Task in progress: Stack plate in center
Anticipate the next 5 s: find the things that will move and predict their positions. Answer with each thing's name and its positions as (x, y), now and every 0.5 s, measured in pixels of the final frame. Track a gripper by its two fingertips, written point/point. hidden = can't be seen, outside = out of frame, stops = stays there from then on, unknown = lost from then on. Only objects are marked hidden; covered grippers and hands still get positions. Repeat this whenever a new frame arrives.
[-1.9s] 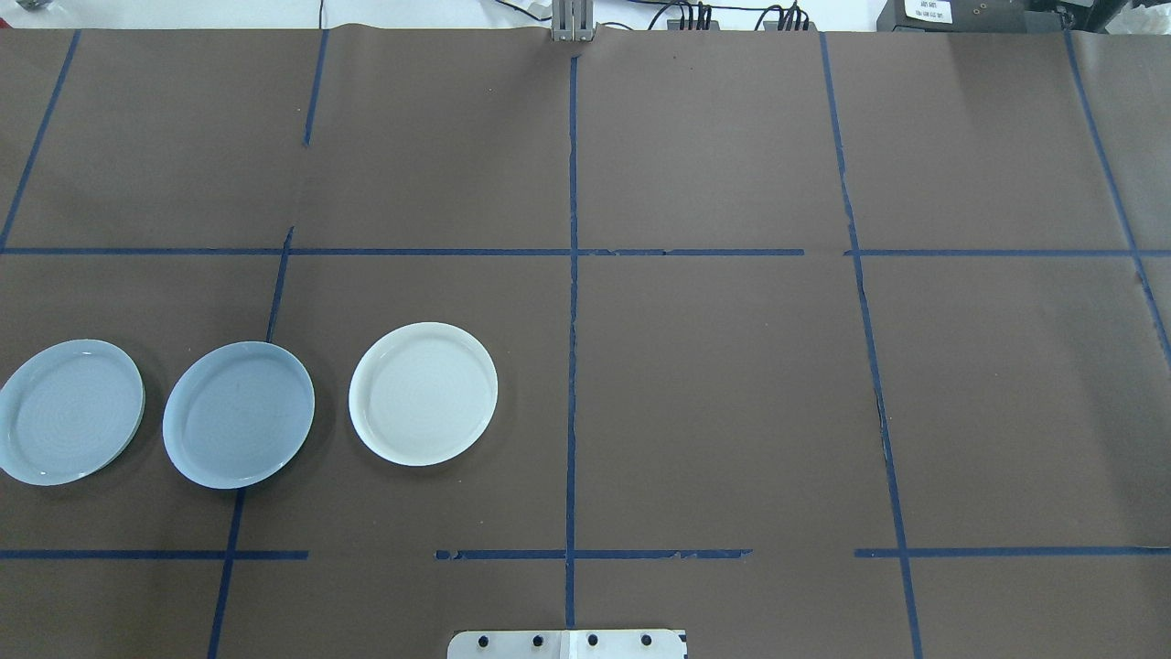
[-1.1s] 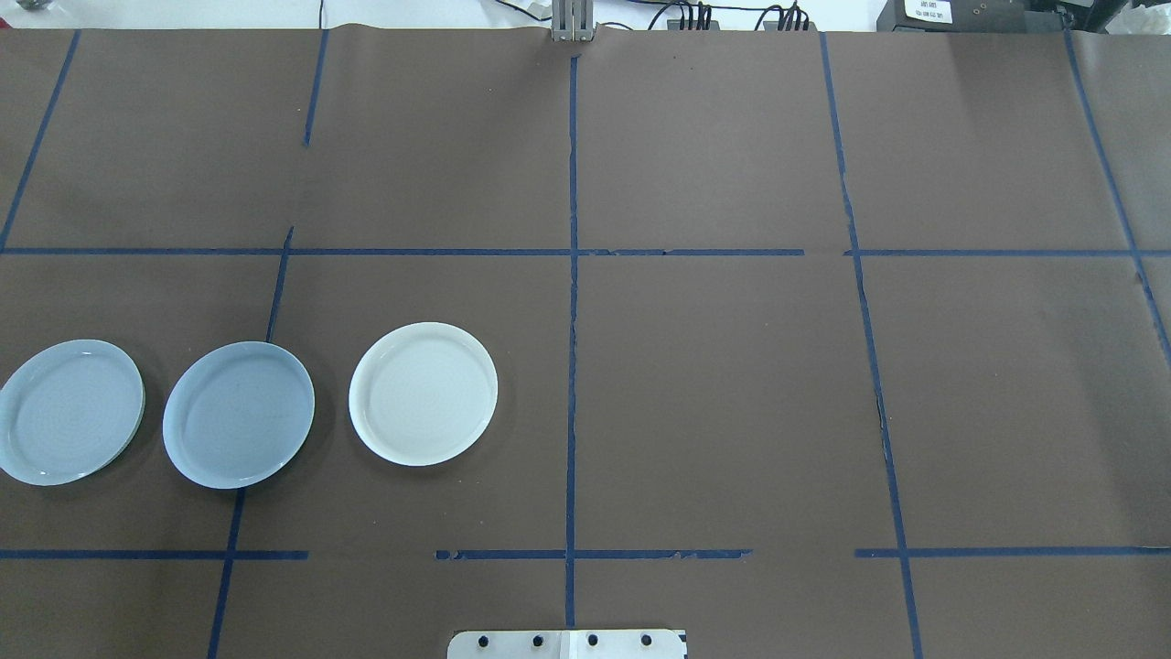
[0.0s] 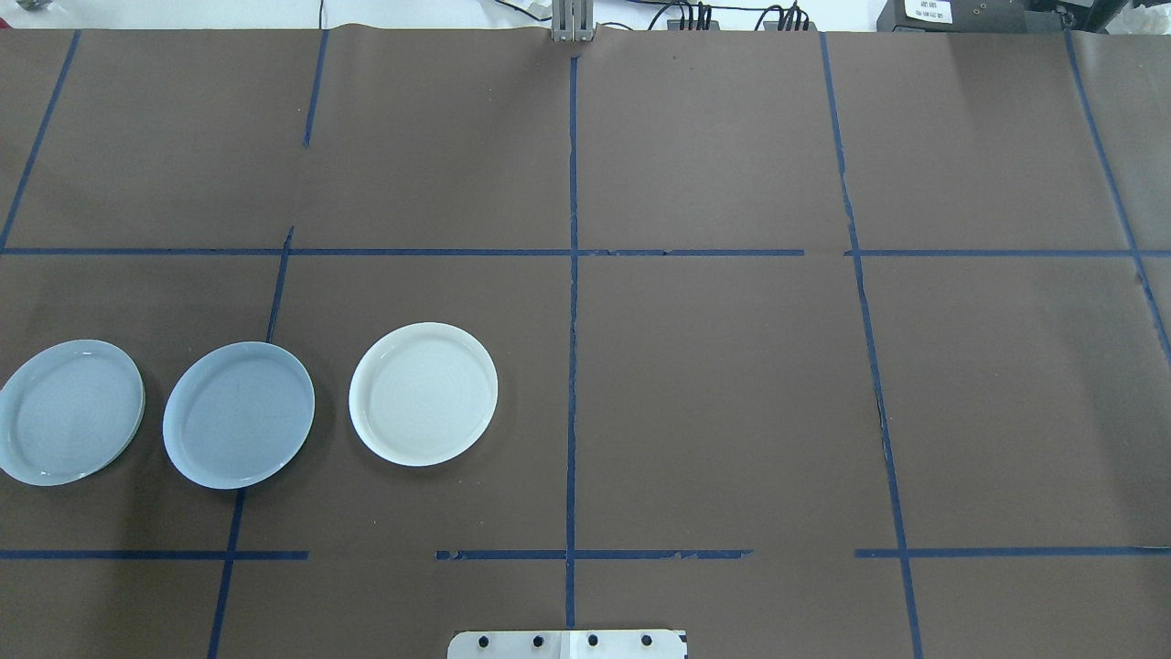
light blue plate: (70, 412) (70, 412) (70, 412) (70, 412) (65, 414) (62, 421) (67, 418) (84, 379) (145, 382) (204, 389) (223, 393)
black robot gripper: outside outside (15, 405)/(0, 415) (15, 406)/(5, 413) (11, 406)/(4, 411) (6, 409)/(0, 414) (5, 404)/(0, 410) (20, 374)/(14, 379) (79, 383)/(72, 389) (138, 394)/(131, 399) (157, 397)/(149, 402)

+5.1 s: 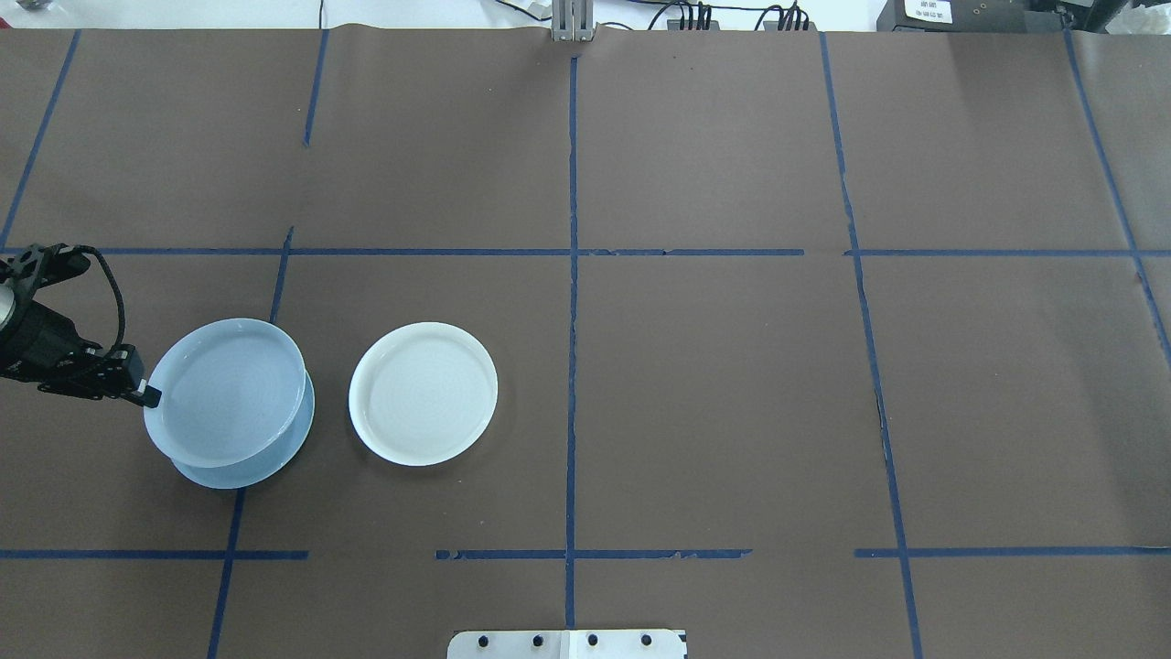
white plate: (423, 394) (423, 394) (423, 394) (423, 394) (423, 394) (424, 394) (429, 392) (435, 397) (440, 412) (431, 403) (333, 397)
black robot gripper: (159, 397)/(152, 403) (173, 394)/(132, 406) (205, 377)/(145, 396) (322, 377)/(256, 407) (389, 390)/(320, 423) (396, 417)/(343, 444) (389, 430)/(367, 443) (383, 435)/(374, 442) (381, 440)/(373, 446) (361, 426)/(354, 432) (256, 406)/(249, 412)

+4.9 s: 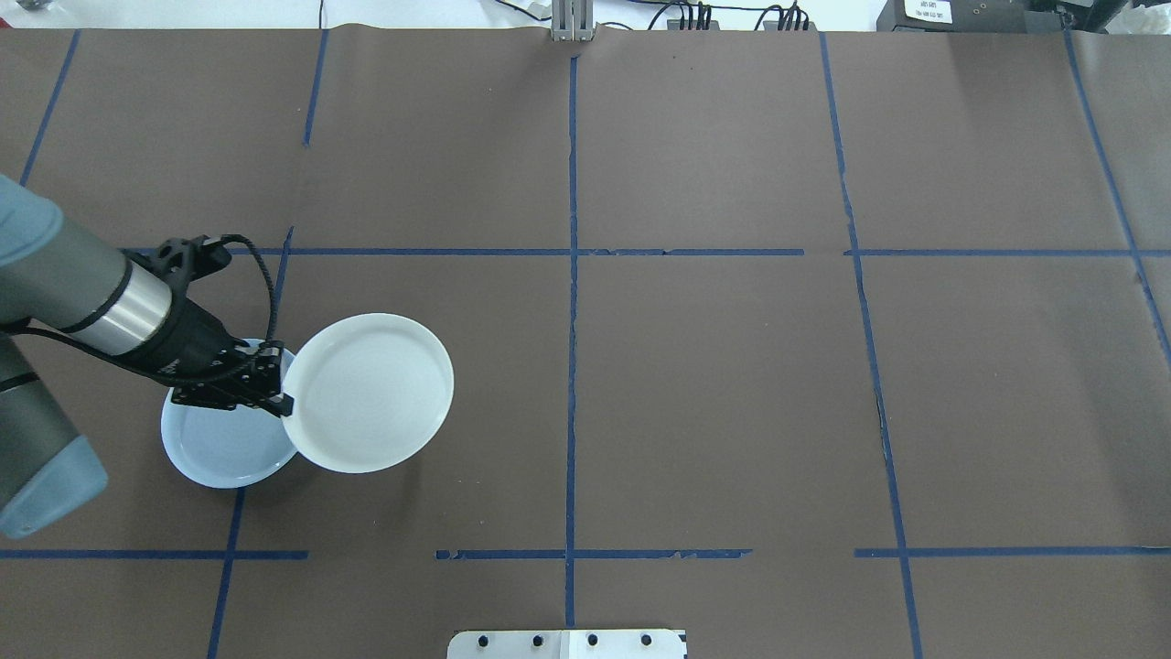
white plate: (368, 394) (251, 407) (217, 417) (214, 419) (215, 413) (228, 411) stops
black robot gripper: (291, 406)/(284, 412) (175, 408)/(168, 413) (146, 416)/(139, 421) (143, 417)/(135, 422) (145, 411)/(138, 416) (153, 400)/(144, 409) (161, 383)/(108, 394) (55, 332)/(28, 340) outside outside outside

